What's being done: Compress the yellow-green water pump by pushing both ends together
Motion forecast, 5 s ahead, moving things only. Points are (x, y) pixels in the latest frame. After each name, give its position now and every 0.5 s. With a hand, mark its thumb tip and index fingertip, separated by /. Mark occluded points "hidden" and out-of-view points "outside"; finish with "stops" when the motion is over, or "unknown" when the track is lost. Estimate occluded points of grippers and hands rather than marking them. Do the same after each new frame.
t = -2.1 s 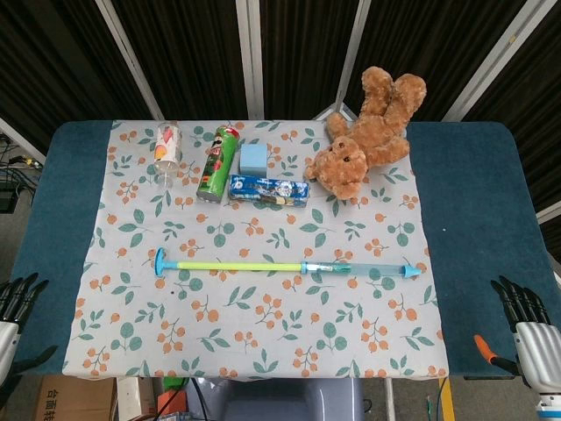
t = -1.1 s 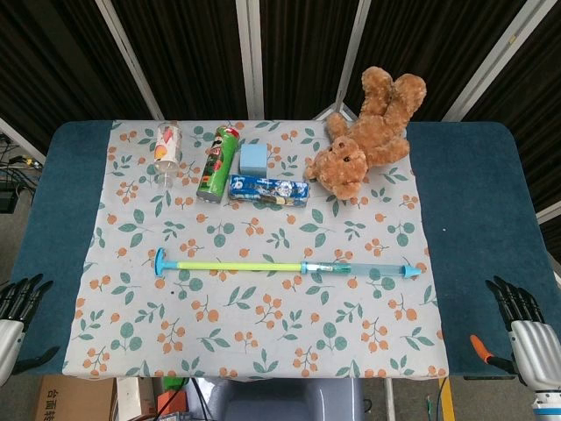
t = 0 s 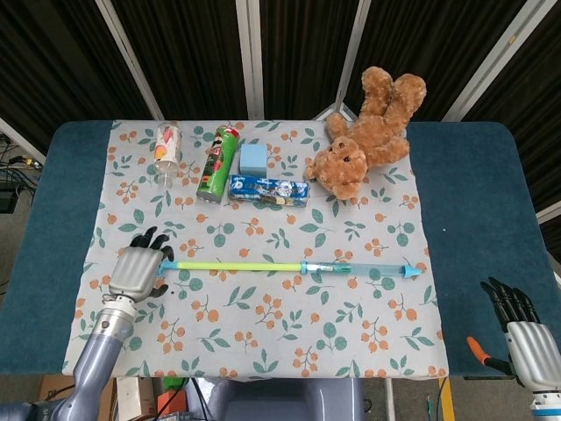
yellow-green and blue water pump: (288, 267) (288, 267) (288, 267) (288, 267) (288, 269) (288, 273) (290, 275) stops
left robot hand: (166, 287)/(172, 256) (170, 276)/(173, 249) (171, 274)/(174, 251) (178, 273)/(180, 254) (177, 274)/(180, 258) (176, 277)/(177, 260) (176, 277)/(178, 261) (174, 277)/(176, 262) stops
right robot hand: (469, 339)/(481, 283) (468, 339)/(481, 283) (467, 338)/(481, 282) (468, 338)/(482, 282) (468, 338)/(482, 282) (457, 335)/(471, 280) (418, 318)/(423, 264) (398, 302)/(395, 252) (402, 299)/(397, 255) (402, 296)/(400, 268) (400, 296)/(398, 274)

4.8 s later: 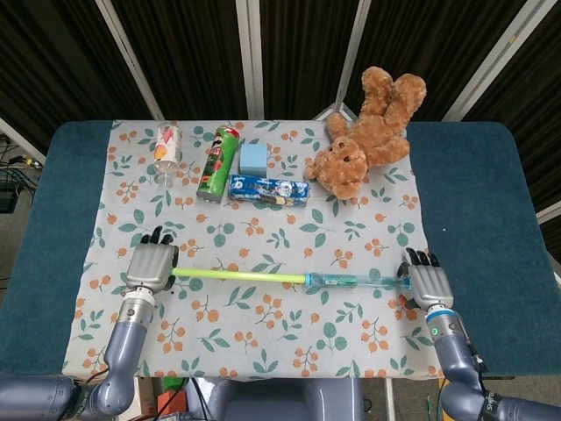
yellow-green and blue water pump: (288, 278) (286, 279) (285, 279) (281, 279) (280, 281) (274, 280) (266, 278) (262, 279) (260, 280) (260, 258) (260, 241)
left robot hand: (173, 278)/(174, 262) (170, 279)/(173, 263) (171, 279)/(174, 263) (175, 279)/(178, 264) (189, 283)/(192, 268) (200, 283)/(201, 268) (202, 280)/(204, 265) (205, 281)/(208, 266) (210, 284)/(212, 264) (203, 287)/(209, 246) (164, 294)/(169, 234)
right robot hand: (401, 296)/(399, 273) (399, 296)/(398, 275) (396, 294)/(396, 276) (387, 294)/(387, 276) (375, 292)/(375, 274) (360, 290)/(358, 272) (340, 290)/(338, 273) (331, 291)/(330, 274) (327, 292)/(325, 274) (339, 285)/(333, 246) (372, 286)/(370, 232)

